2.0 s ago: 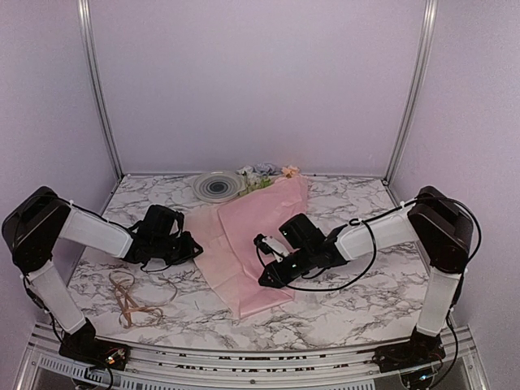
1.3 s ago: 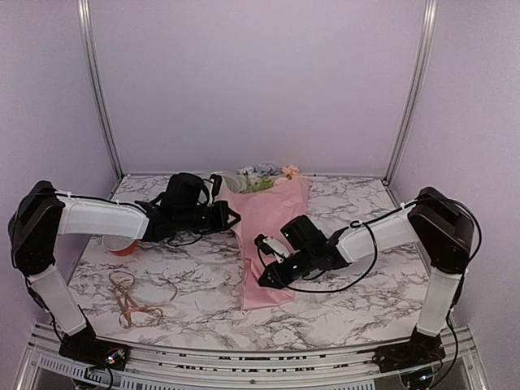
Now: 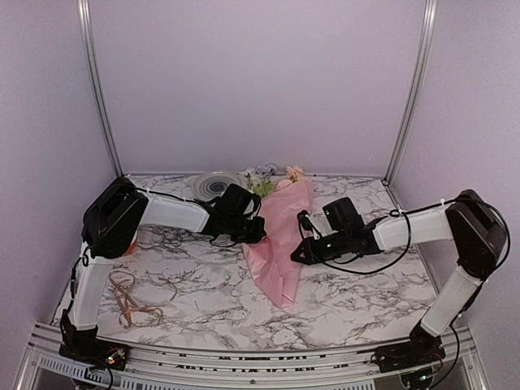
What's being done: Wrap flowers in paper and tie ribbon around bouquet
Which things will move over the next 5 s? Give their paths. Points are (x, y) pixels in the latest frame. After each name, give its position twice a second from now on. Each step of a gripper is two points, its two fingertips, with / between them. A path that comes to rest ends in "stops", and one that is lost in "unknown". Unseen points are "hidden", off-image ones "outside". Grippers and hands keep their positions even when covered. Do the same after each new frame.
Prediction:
robot's left gripper: (264, 237)/(265, 237) (285, 226)/(285, 226) (289, 232)/(289, 232) (287, 236)/(287, 236) (285, 236)/(285, 236) (278, 231)/(290, 232) (285, 237)/(293, 246) (286, 273)/(290, 284) (287, 274)/(292, 287) (287, 273)/(292, 287) (300, 293)/(302, 308)
robot's right gripper: (291, 258)/(294, 258) (285, 262)/(288, 262) (288, 262)/(290, 262) (304, 239)/(311, 241) (286, 248)/(294, 250) (295, 251)/(295, 251) (296, 255)/(296, 255) (295, 254)/(296, 254) (315, 231)/(319, 232) (281, 254)/(283, 254) (281, 251)/(283, 251)

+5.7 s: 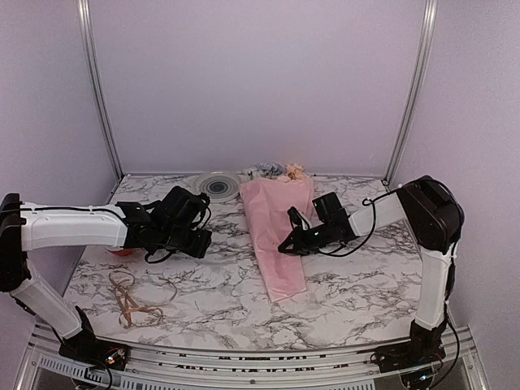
thin peach ribbon: (138, 301) (138, 301) (138, 301) (138, 301) (138, 301) (138, 301) (147, 281) (168, 246) (178, 257) stops
robot's left gripper: (190, 236)/(210, 244) (144, 260)/(165, 261) (133, 276)/(153, 273) (131, 277)/(149, 272) (159, 281)/(174, 279) (177, 288)/(181, 288) (183, 177)/(183, 177) (224, 183)/(224, 183) (280, 263)/(280, 263) stops
robot's right gripper: (281, 249)/(283, 250) (285, 248)/(287, 249) (284, 249)/(287, 249) (285, 248)/(288, 248) (288, 248)/(291, 248) (289, 248)/(292, 248) (289, 248)/(292, 248) (289, 248)/(292, 248) (288, 248)/(292, 248) (289, 249)/(292, 250) (306, 228)/(320, 232)

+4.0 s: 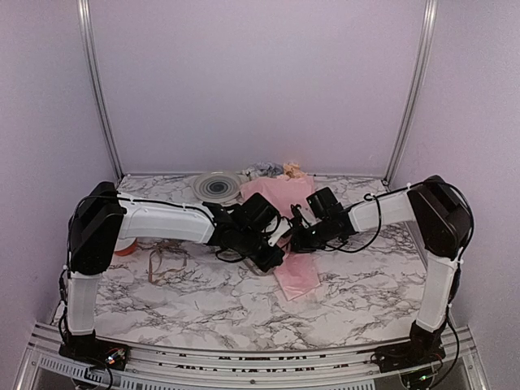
pink wrapping paper: (283, 229) (283, 229) (283, 229) (282, 229) (282, 229) (281, 229) (276, 226) (273, 224) stops
thin peach ribbon: (179, 258) (179, 258) (179, 258) (179, 258) (179, 258) (179, 258) (202, 267) (219, 273) (225, 275) (228, 276) (231, 277)
robot's left gripper: (280, 263)/(280, 263) (280, 260)/(280, 260) (281, 260)/(281, 260) (281, 260)/(281, 260) (281, 260)/(281, 260) (278, 256)/(278, 256) (318, 282)/(318, 283) (337, 297)/(337, 298) (335, 309)/(334, 309) (328, 280)/(330, 297) (315, 275)/(318, 303)
robot's right gripper: (288, 248)/(292, 248) (289, 249)/(292, 250) (306, 228)/(320, 232) (299, 238)/(315, 243) (297, 246)/(299, 248) (297, 246)/(297, 246) (294, 241)/(294, 241) (289, 237)/(289, 237) stops

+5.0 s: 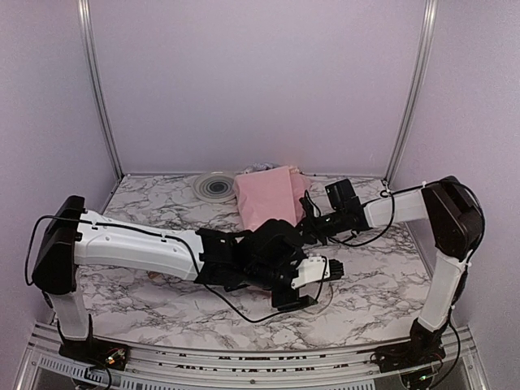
thin peach ribbon: (231, 277) (231, 277) (231, 277) (231, 277) (240, 277) (249, 277) (249, 276) (234, 272) (224, 270) (226, 273) (227, 275)
robot's left gripper: (312, 276)/(315, 303) (225, 245)/(239, 254) (154, 267)/(170, 267) (172, 254)/(181, 255) (179, 260)/(191, 262) (190, 262)/(190, 262) (228, 233)/(228, 233) (179, 229)/(179, 229) (156, 213)/(156, 213) (147, 232)/(169, 236) (249, 251)/(272, 278)
robot's right gripper: (287, 238)/(287, 238) (282, 242)/(282, 242) (283, 245)/(283, 245) stops

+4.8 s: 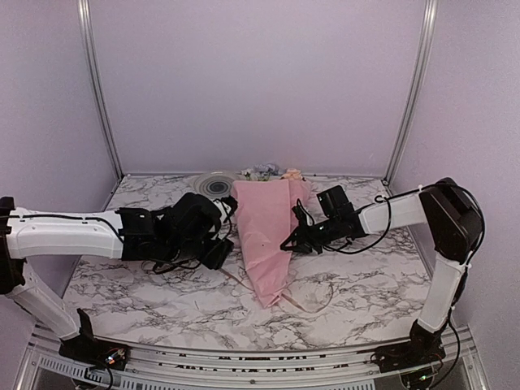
thin peach ribbon: (227, 275) (227, 275) (227, 275) (227, 275) (227, 275) (227, 275) (232, 271) (263, 251) (266, 249) (266, 254) (266, 254)
robot's left gripper: (212, 235)/(232, 249) (275, 275)/(290, 309) (281, 279)/(286, 288) (281, 281)/(282, 282) (279, 281)/(279, 281) (279, 282)/(279, 282) stops
robot's right gripper: (281, 248)/(281, 248) (281, 248)/(281, 248) (281, 247)/(281, 247) (284, 250)/(287, 252) (325, 252)/(335, 253) (330, 289)/(341, 287) (333, 291)/(333, 291) (355, 199)/(355, 199) (362, 192)/(362, 192) (333, 205)/(355, 207) (280, 252)/(295, 256)

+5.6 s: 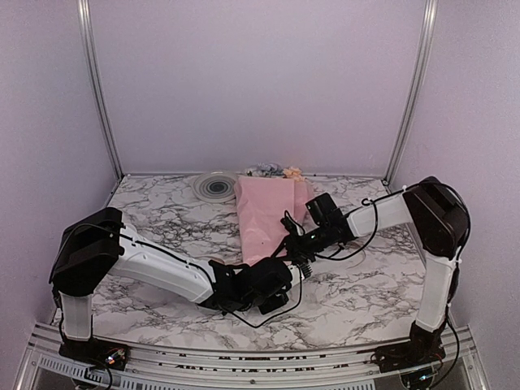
thin peach ribbon: (266, 254) (266, 254) (266, 254) (266, 254) (266, 254) (268, 255) (272, 256) (281, 259) (283, 258) (302, 248) (321, 239)
robot's left gripper: (281, 285)/(281, 285) (277, 277)/(288, 298) (236, 247)/(247, 253) (217, 274)/(225, 278) (220, 266)/(227, 269) (223, 270)/(223, 270) (252, 236)/(252, 236) (278, 247)/(278, 247) (280, 252)/(280, 253) stops
robot's right gripper: (272, 259)/(277, 262) (274, 262)/(274, 262) (275, 262)/(275, 263) (275, 263)/(276, 263) (276, 263)/(276, 263) (276, 263)/(277, 263) (276, 263)/(277, 263) (277, 263)/(277, 264) (306, 248)/(314, 249) (356, 255)/(370, 256) (398, 205)/(398, 205)

